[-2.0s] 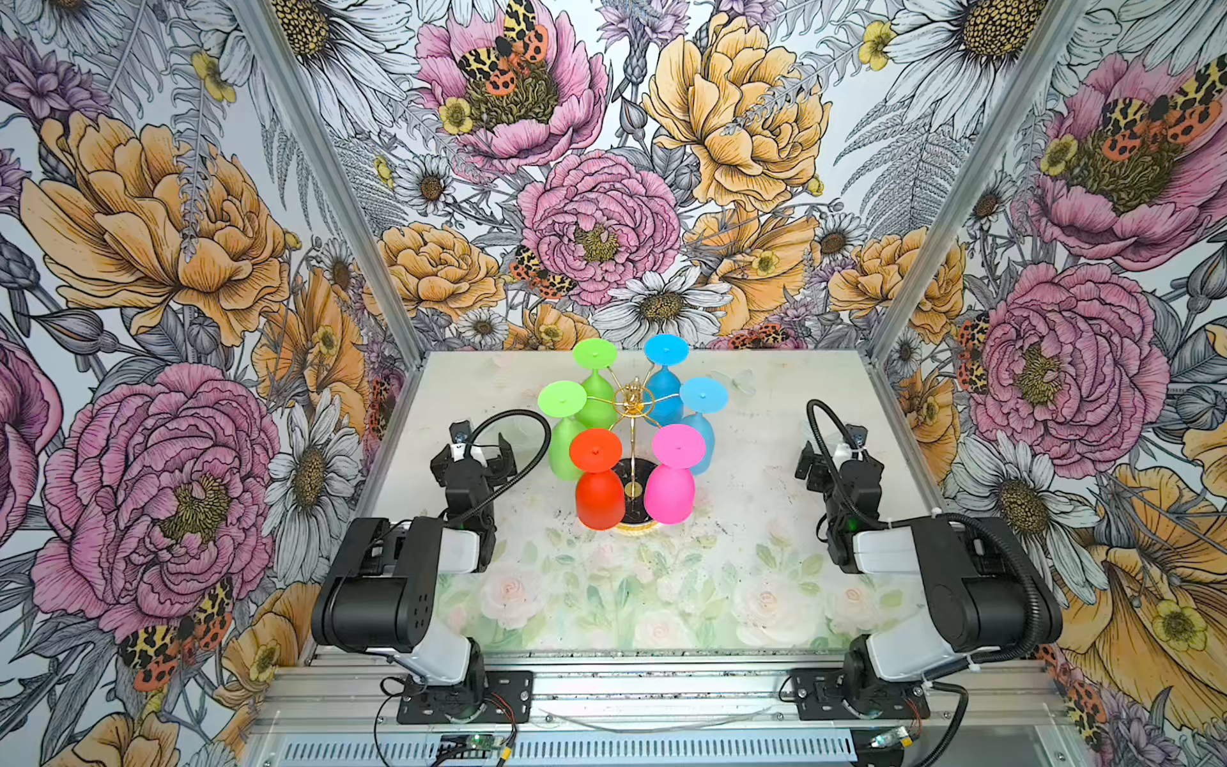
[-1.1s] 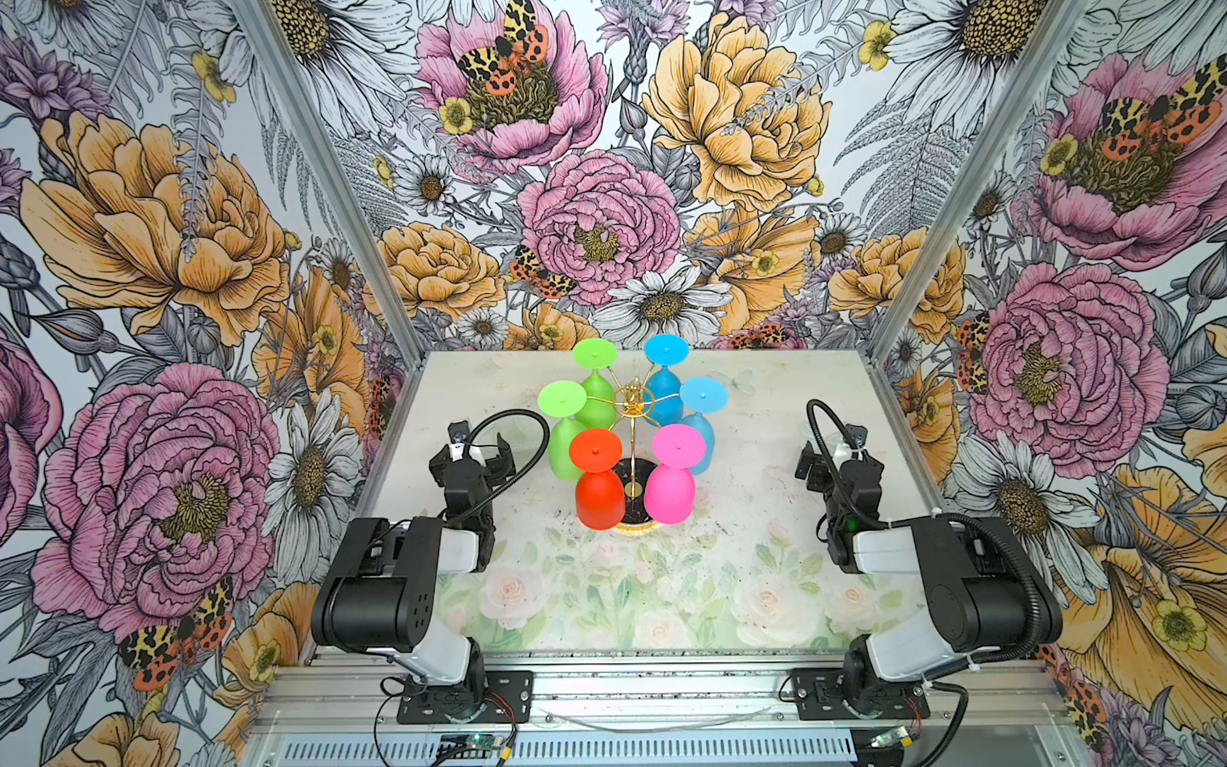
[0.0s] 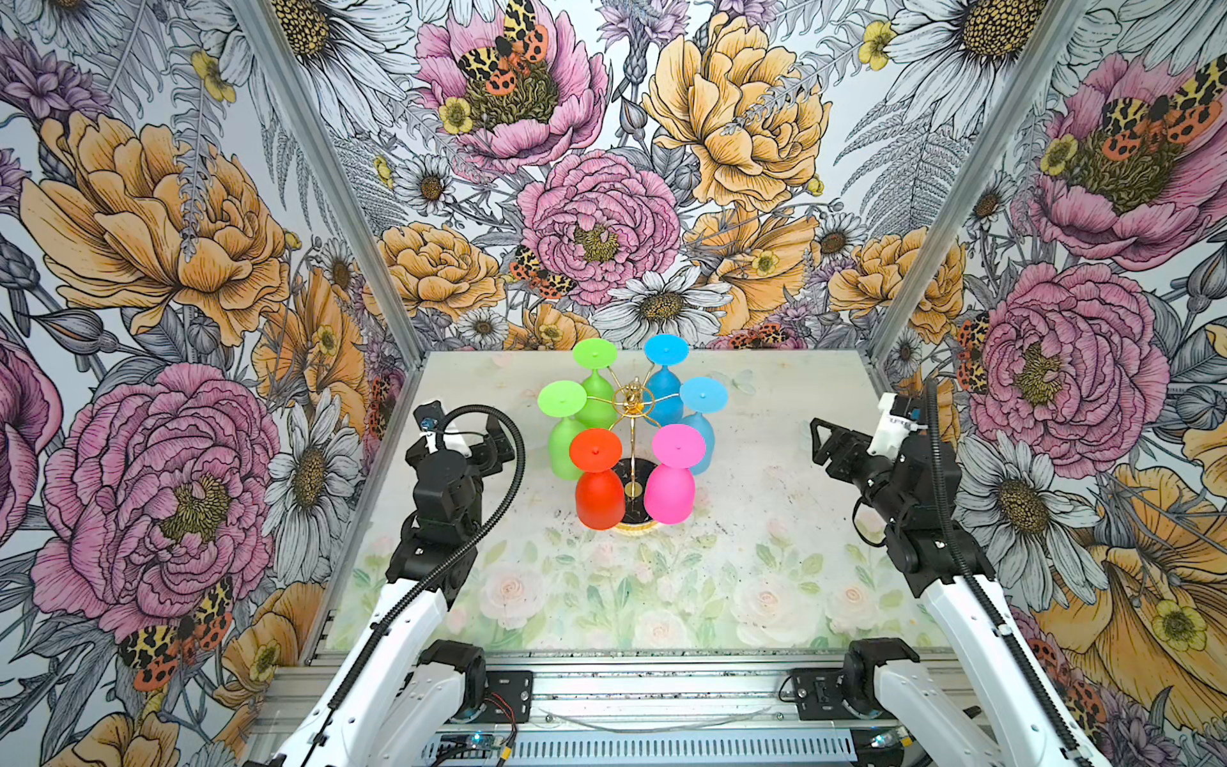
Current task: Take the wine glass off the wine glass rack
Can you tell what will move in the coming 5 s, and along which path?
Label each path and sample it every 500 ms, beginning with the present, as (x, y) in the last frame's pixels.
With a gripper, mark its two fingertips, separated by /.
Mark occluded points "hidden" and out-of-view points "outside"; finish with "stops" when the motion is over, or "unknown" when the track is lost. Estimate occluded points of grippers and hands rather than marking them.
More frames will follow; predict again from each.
pink wine glass: (673, 477) (673, 477) (672, 477) (668, 476) (668, 472) (674, 462) (671, 455) (668, 448) (661, 446) (656, 446) (657, 464)
robot's left gripper: (435, 428)/(491, 412) (446, 441)/(505, 431) (455, 462)/(512, 457) (464, 463)/(520, 460) (467, 463)/(523, 461) stops
robot's right gripper: (814, 421)/(849, 434) (756, 437)/(770, 441) (703, 453)/(715, 455) (691, 449)/(700, 452) (693, 443)/(696, 444) (696, 438)/(697, 438) (694, 437)/(695, 438) (692, 418)/(693, 418) (686, 414)/(686, 414) (676, 415)/(677, 415) (675, 436)/(676, 437)

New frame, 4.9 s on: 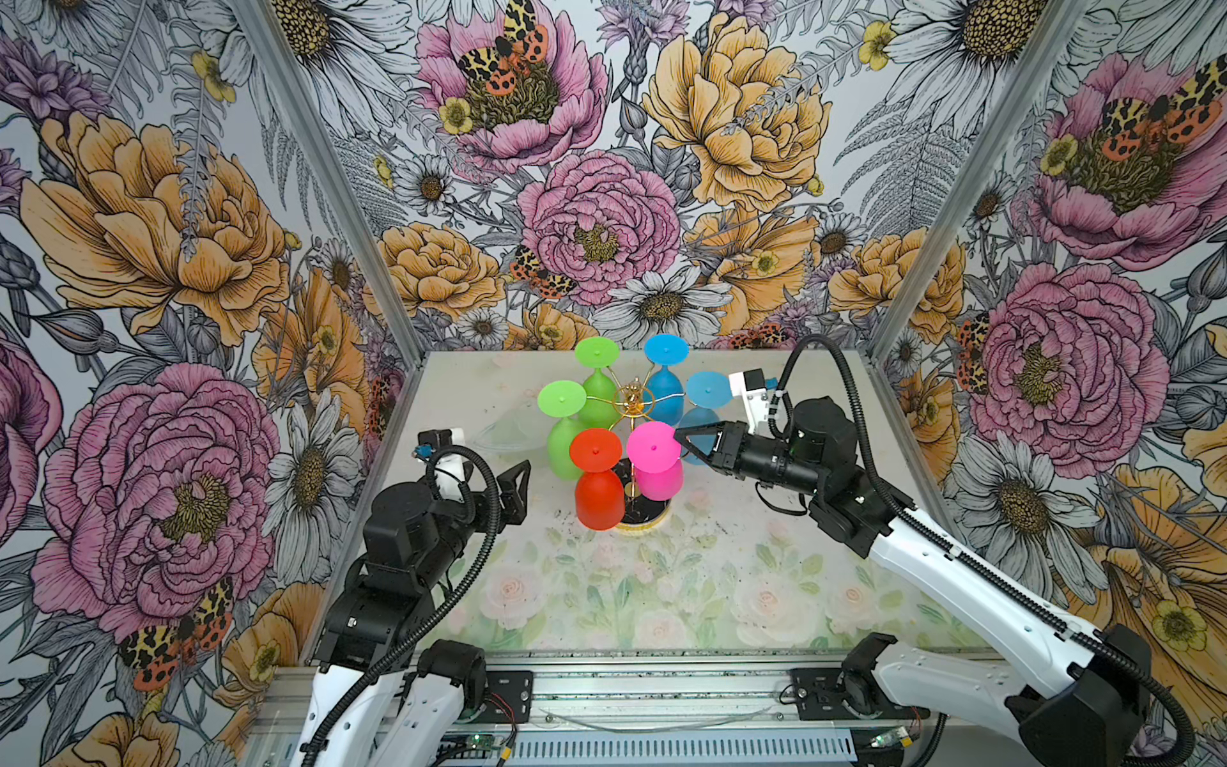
pink wine glass: (656, 462) (663, 474) (677, 488) (685, 509) (688, 521) (687, 525) (685, 526) (681, 524) (687, 540) (700, 552) (711, 550)
robot's left gripper: (473, 464)/(528, 465) (487, 467)/(538, 472) (514, 475)/(558, 485) (577, 515)/(604, 532) (639, 526)/(662, 541) (659, 518)/(674, 525) (670, 519)/(676, 522) (674, 521)/(674, 521) (679, 541)/(679, 542) (699, 590)/(700, 592) (700, 621)/(700, 624)
robot's right gripper: (675, 434)/(676, 435) (682, 448)/(682, 448) (698, 467)/(698, 468) (710, 494)/(710, 494) (705, 504)/(706, 504) (705, 508)/(705, 508) (705, 508)/(705, 507) (707, 507)/(707, 507) (730, 501)/(742, 499) (736, 492)/(759, 496) (730, 482)/(752, 487)

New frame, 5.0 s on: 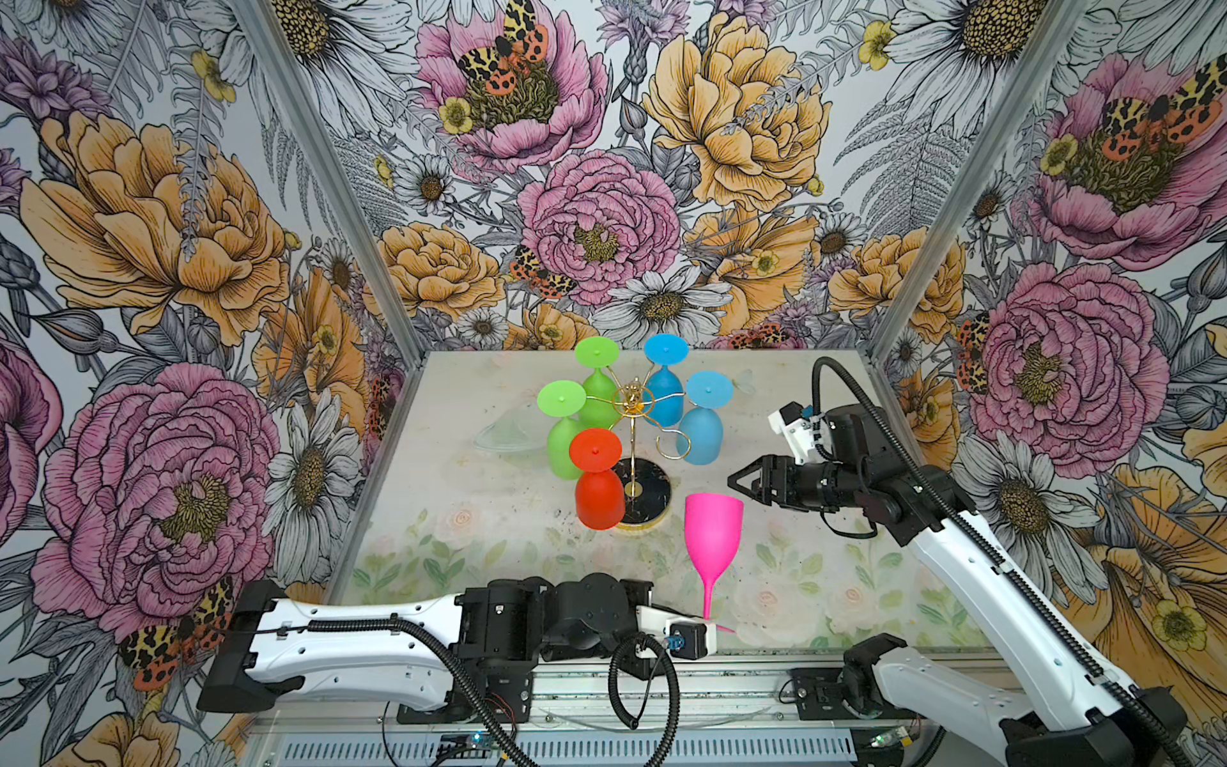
pink wine glass: (711, 550) (704, 546) (701, 541) (701, 537) (707, 533) (725, 514) (762, 484) (769, 439) (747, 402) (720, 386) (699, 381)
robot's left gripper: (700, 621)/(700, 624) (687, 612)/(687, 614) (673, 597)/(672, 599) (667, 592)/(666, 593) (672, 586)/(666, 594) (667, 556)/(668, 599) (580, 501)/(624, 549) (517, 493)/(572, 519) (473, 483)/(535, 488) (453, 467)/(509, 458) (462, 465)/(516, 458)
robot's right gripper: (730, 482)/(752, 487) (728, 490)/(745, 493) (727, 498)/(737, 500) (729, 503)/(731, 503) (734, 508)/(735, 508) (754, 489)/(755, 489) (798, 460)/(800, 460) (803, 417)/(805, 417) (771, 373)/(773, 373) (747, 360)/(748, 360) (721, 354)/(722, 354)

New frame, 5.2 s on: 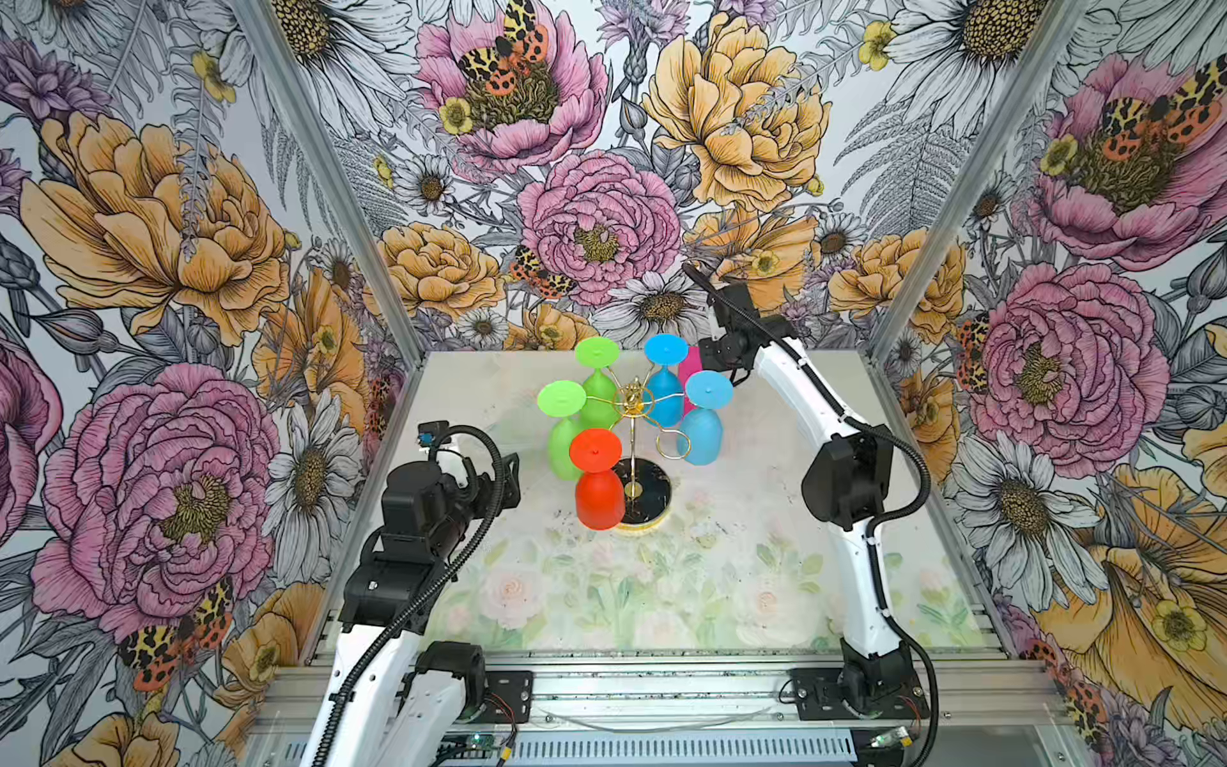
robot's right gripper: (718, 356)/(719, 356) (716, 358)/(720, 357) (708, 359)/(731, 355) (741, 331)/(771, 333) (745, 366)/(770, 374) (726, 383)/(741, 390) (721, 387)/(728, 391) (723, 380)/(724, 380) (710, 387)/(711, 388) (698, 389)/(698, 389) (704, 400)/(705, 400)

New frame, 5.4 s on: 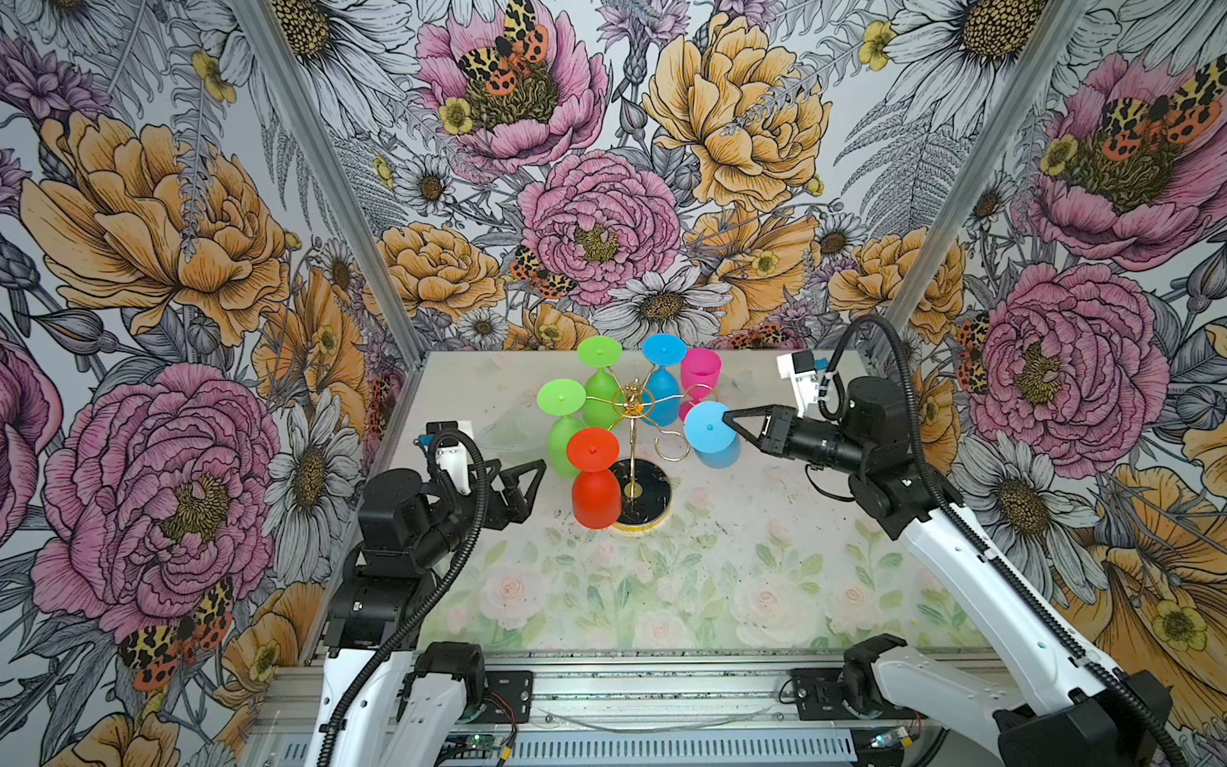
light blue wine glass: (713, 435) (715, 493) (703, 527) (704, 528) (700, 532) (690, 543) (694, 556) (694, 546) (689, 535) stops
robot's left gripper: (501, 463)/(543, 464) (595, 517)/(625, 539) (663, 529)/(685, 544) (689, 532)/(695, 537) (695, 539)/(696, 540) (691, 559)/(693, 560) (698, 610)/(699, 613) (688, 614)/(688, 617) (672, 594)/(671, 596) (665, 584)/(664, 585) (663, 575)/(659, 583)
robot's right gripper: (725, 416)/(725, 416) (727, 478)/(728, 478) (712, 524)/(713, 523) (718, 526)/(718, 525) (718, 526)/(719, 525) (738, 511)/(749, 497) (731, 478)/(756, 481) (722, 465)/(745, 468) (712, 477)/(727, 478) (709, 486)/(715, 486) (714, 489)/(715, 489)

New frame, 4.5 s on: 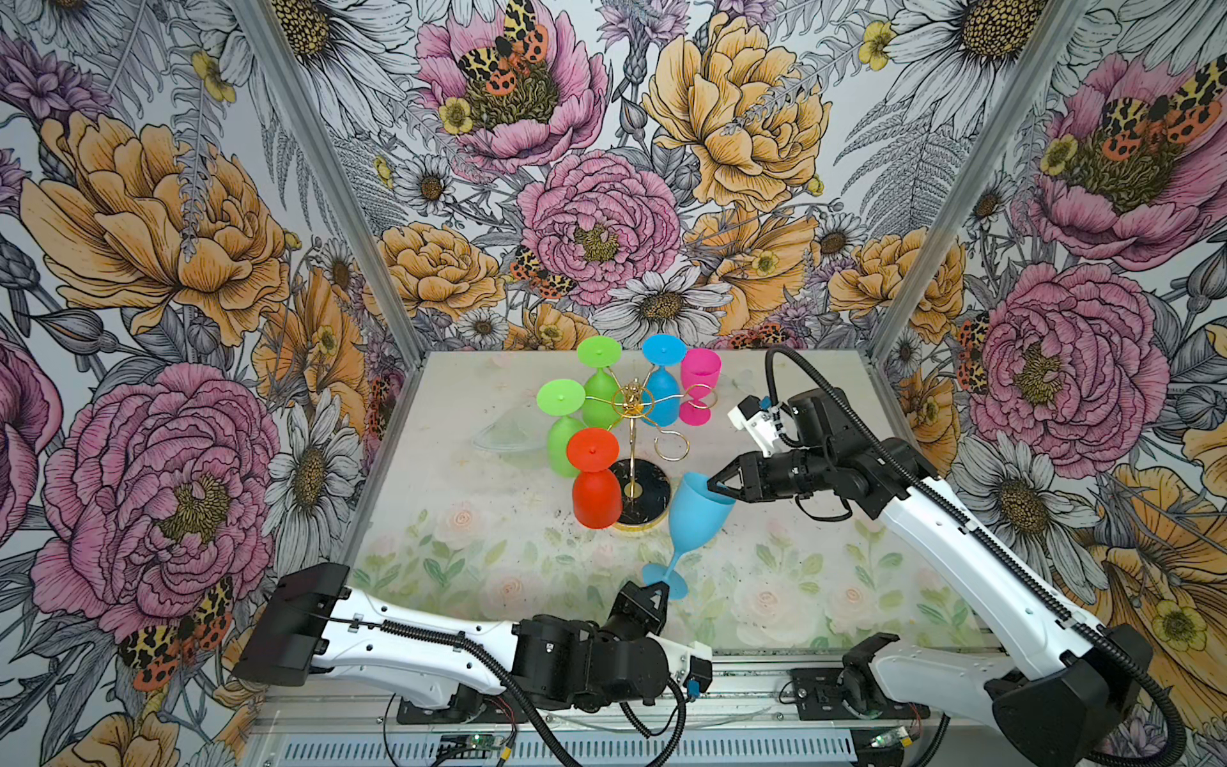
light blue wine glass: (690, 527) (690, 527) (704, 519) (747, 477) (759, 420) (750, 391) (742, 380) stops
robot's left gripper: (665, 584)/(664, 586) (662, 576)/(659, 583) (660, 559)/(656, 593) (599, 497)/(640, 543) (508, 478)/(563, 497) (479, 480)/(533, 483) (475, 480)/(527, 477) (477, 479)/(527, 475) (479, 479)/(529, 475) (483, 477)/(533, 473) (509, 470)/(552, 464)
robot's right gripper: (709, 486)/(715, 486) (714, 489)/(715, 489) (730, 484)/(731, 483) (777, 450)/(778, 450) (788, 395)/(789, 395) (776, 366)/(777, 366) (767, 354)/(768, 354) (764, 357)/(765, 357) (760, 359)/(765, 359) (750, 357)/(773, 356) (768, 356)/(809, 357)

